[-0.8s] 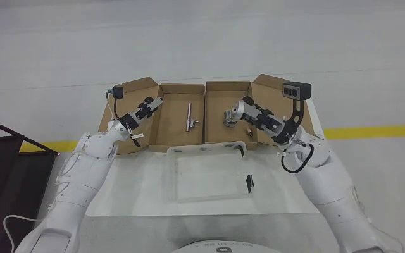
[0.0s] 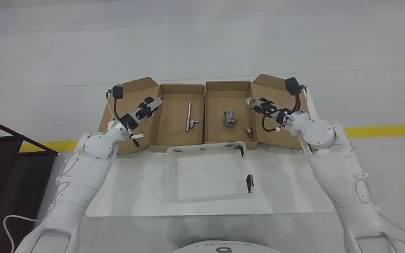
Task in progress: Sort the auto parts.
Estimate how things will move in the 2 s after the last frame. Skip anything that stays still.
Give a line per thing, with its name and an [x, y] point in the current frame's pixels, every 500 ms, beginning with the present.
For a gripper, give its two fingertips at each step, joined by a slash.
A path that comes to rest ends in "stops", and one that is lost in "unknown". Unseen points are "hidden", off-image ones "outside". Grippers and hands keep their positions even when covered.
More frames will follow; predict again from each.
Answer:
round metal cap: [251, 102] [245, 113] [242, 111] [240, 93] [242, 94]
right gripper: [251, 106]/[253, 101] [247, 115]/[249, 111] [248, 112]/[249, 108] [252, 100]/[254, 97] [261, 102]/[264, 99]

